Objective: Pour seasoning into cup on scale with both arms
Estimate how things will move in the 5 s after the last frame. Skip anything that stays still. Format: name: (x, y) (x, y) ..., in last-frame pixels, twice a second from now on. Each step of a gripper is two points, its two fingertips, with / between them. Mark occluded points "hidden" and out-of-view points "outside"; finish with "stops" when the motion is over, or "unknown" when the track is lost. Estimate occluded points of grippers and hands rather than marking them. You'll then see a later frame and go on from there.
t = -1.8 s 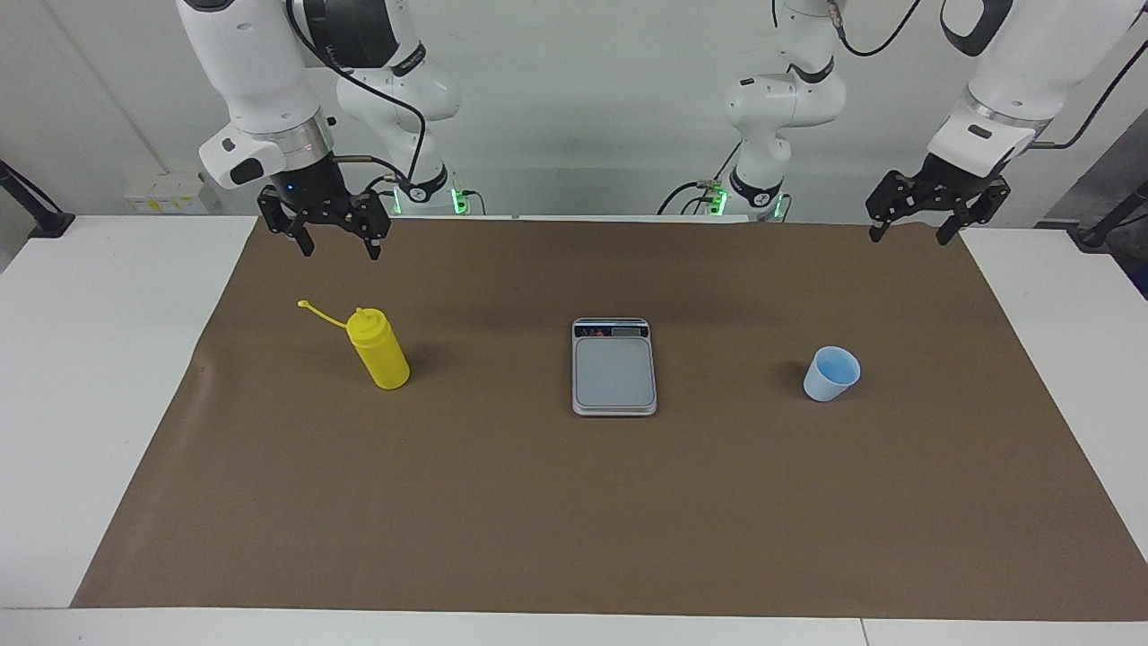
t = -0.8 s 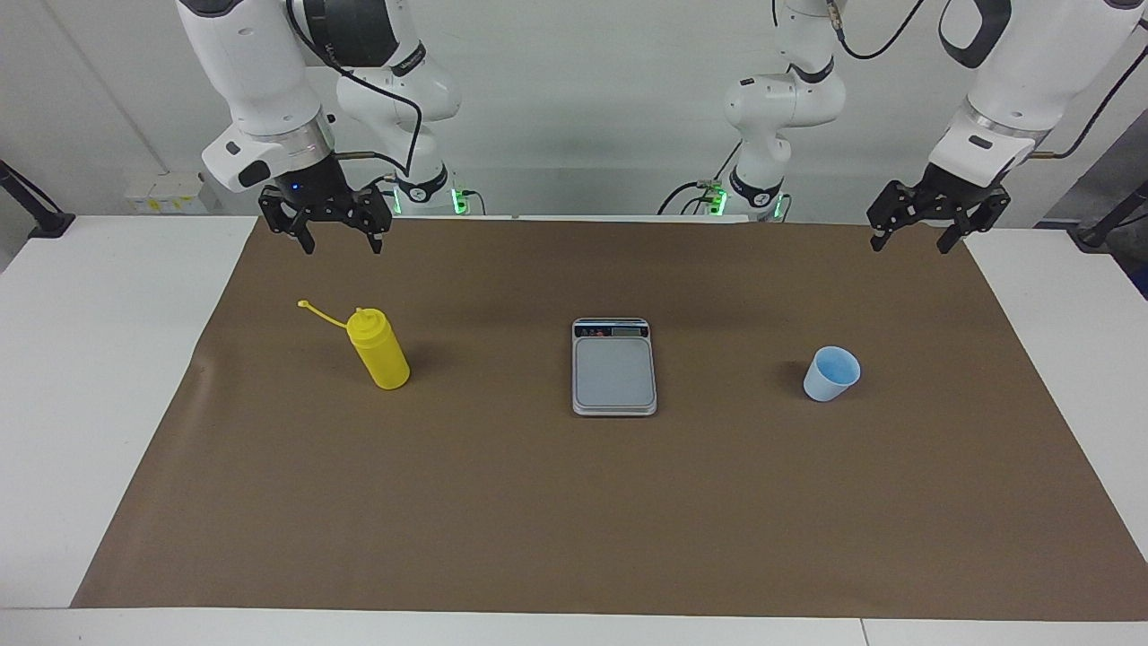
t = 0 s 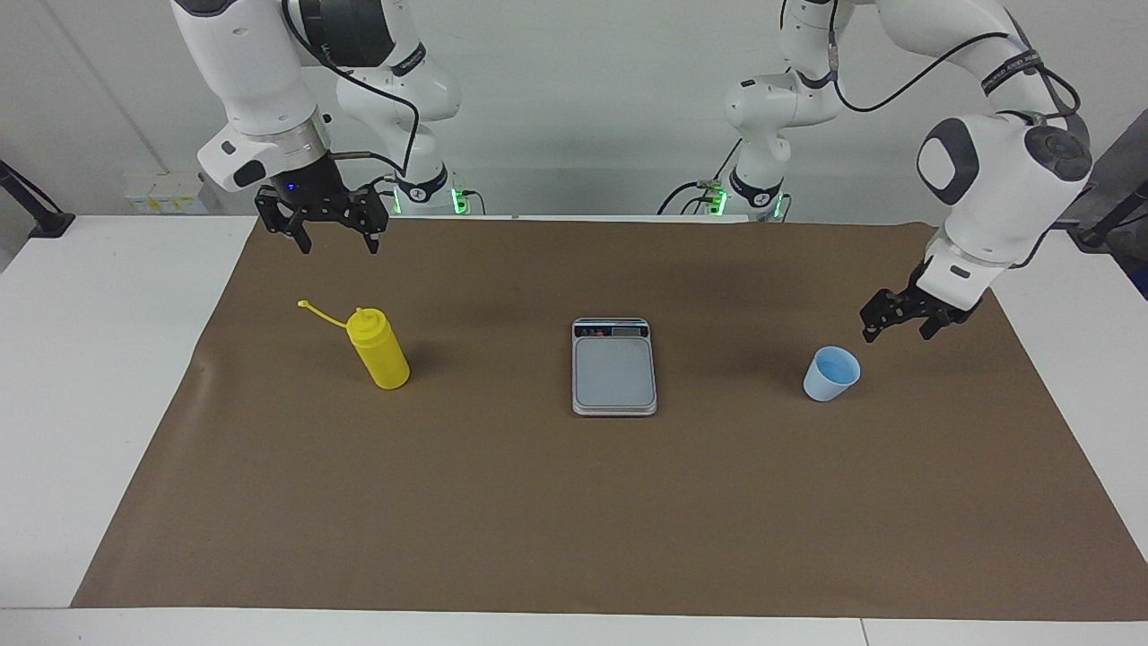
blue cup: (830, 373) (830, 373) (830, 373) (830, 373) (829, 370) (849, 353) (809, 345) (738, 347) (658, 354) (621, 358) (615, 359)
robot's left gripper: (873, 338)/(926, 334) (845, 361)/(892, 354) (830, 371)/(874, 363) (830, 371)/(868, 364) (847, 369)/(849, 368) (869, 355)/(871, 355) (843, 341)/(845, 341) (755, 347)/(757, 347) (663, 361)/(665, 361) (638, 357)/(640, 357) (632, 357)/(634, 356)

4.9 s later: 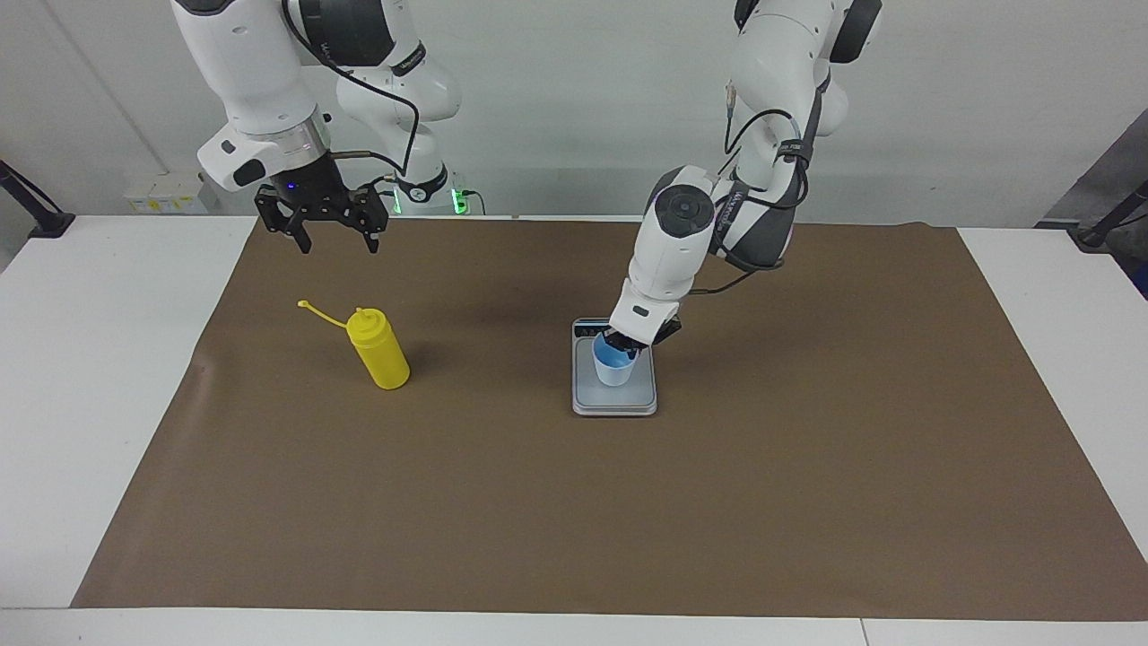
robot's left gripper: (632, 358)/(634, 357) (633, 356)/(635, 355) (629, 356)/(640, 354) (634, 359)/(682, 347) (705, 351)/(757, 341) (783, 313)/(841, 311) (842, 289)/(902, 289) (871, 276)/(932, 277) (878, 254)/(941, 256) (877, 246)/(939, 246) (878, 244)/(941, 245)
robot's right gripper: (309, 248)/(372, 248) (309, 248)/(372, 248) (308, 248)/(370, 248) (308, 248)/(370, 248) (294, 252)/(356, 249) (277, 282)/(332, 264) (279, 312)/(324, 284) (300, 342)/(338, 308) (317, 350)/(354, 315) (347, 355)/(381, 318) (361, 364)/(394, 326)

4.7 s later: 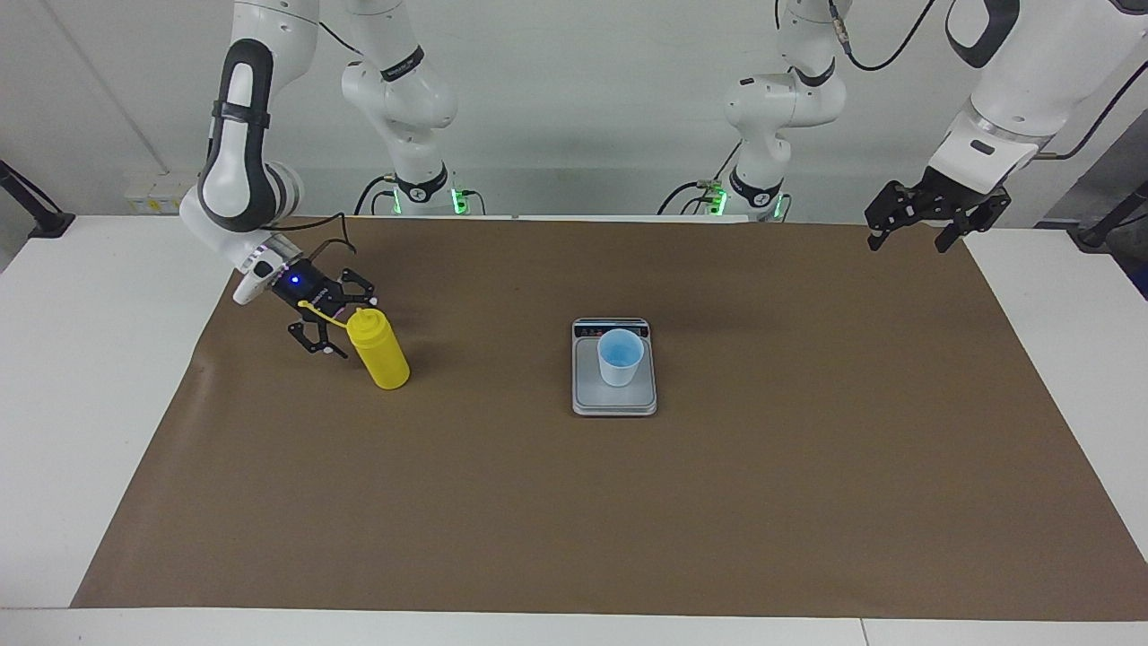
yellow squeeze bottle: (378, 348) (378, 348) (380, 348) (380, 348) (380, 348) (382, 348) (382, 350) (391, 355) (397, 353) (416, 348) (437, 346)
robot's right gripper: (349, 357)/(384, 320) (366, 366)/(398, 329) (373, 376)/(405, 339) (379, 379)/(411, 340) (381, 380)/(412, 342) (383, 380)/(413, 344) (391, 378)/(411, 354) (401, 386)/(421, 361) (406, 387)/(426, 360) (420, 382)/(439, 354) (433, 381)/(452, 353)

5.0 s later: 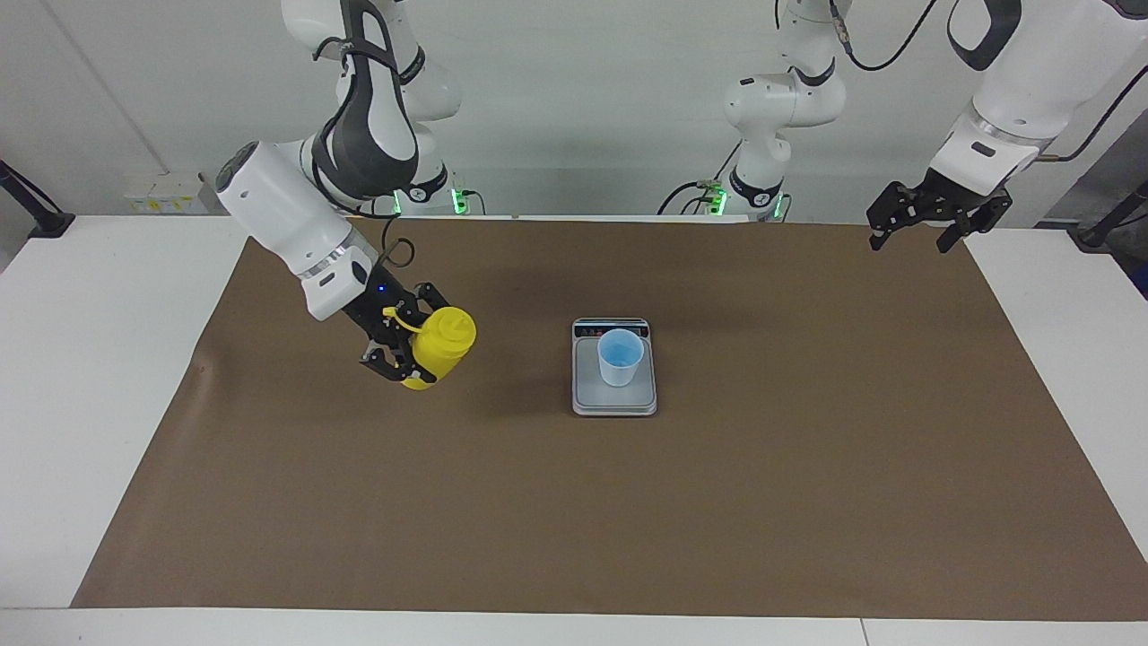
yellow squeeze bottle: (438, 346) (474, 349) (505, 351) (524, 351) (534, 356) (527, 366) (533, 363) (540, 361) (546, 361) (552, 365) (554, 370)
robot's right gripper: (432, 381)/(451, 354) (453, 381)/(470, 357) (488, 382)/(495, 361) (511, 380)/(508, 364) (524, 382)/(516, 367) (514, 393)/(504, 379) (526, 387)/(514, 375) (538, 381)/(527, 371) (536, 383)/(525, 373) (545, 389)/(532, 380) (546, 392)/(534, 383)

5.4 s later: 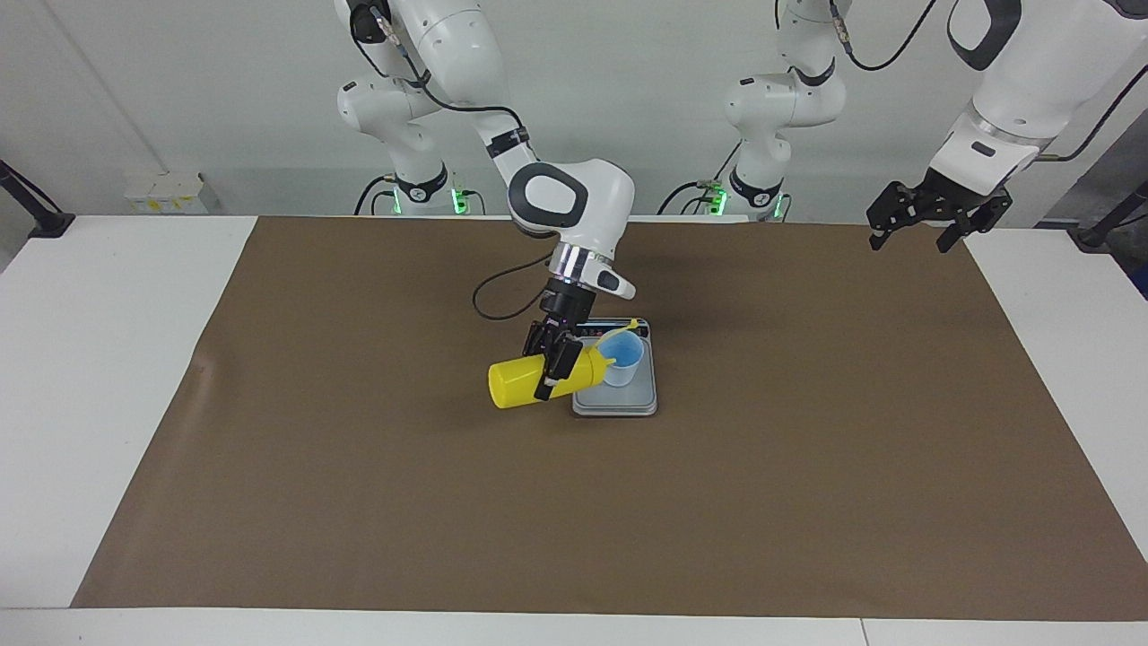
yellow squeeze bottle: (549, 377) (542, 373) (521, 363) (490, 368) (464, 376) (437, 383) (393, 370) (353, 353) stops
robot's right gripper: (539, 401)/(528, 391) (528, 398)/(523, 388) (505, 390)/(510, 377) (474, 396)/(489, 378) (441, 411)/(461, 389) (428, 416)/(448, 392) (393, 406)/(412, 380) (363, 384)/(382, 358) (363, 376)/(380, 350) stops

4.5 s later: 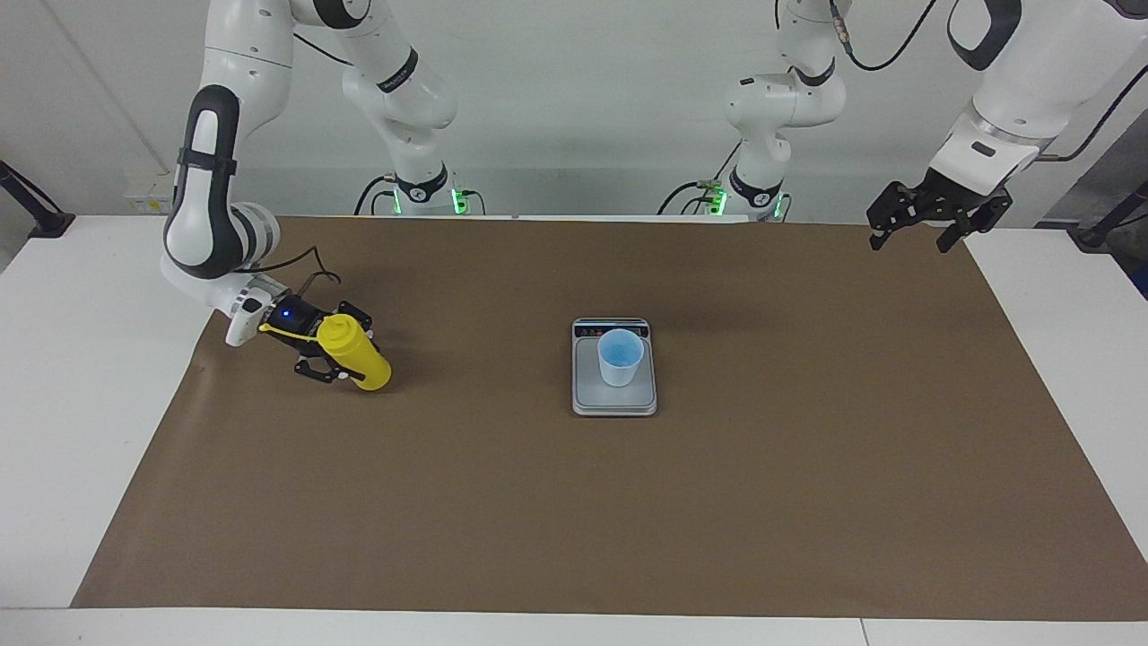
robot's right gripper: (366, 379)/(382, 354) (371, 377)/(387, 352) (357, 382)/(385, 342) (354, 379)/(380, 338) (326, 370)/(345, 330) (282, 366)/(307, 324) (267, 353)/(305, 311) (271, 323)/(323, 286) (279, 295)/(344, 273) (293, 278)/(363, 266) (300, 261)/(368, 260)

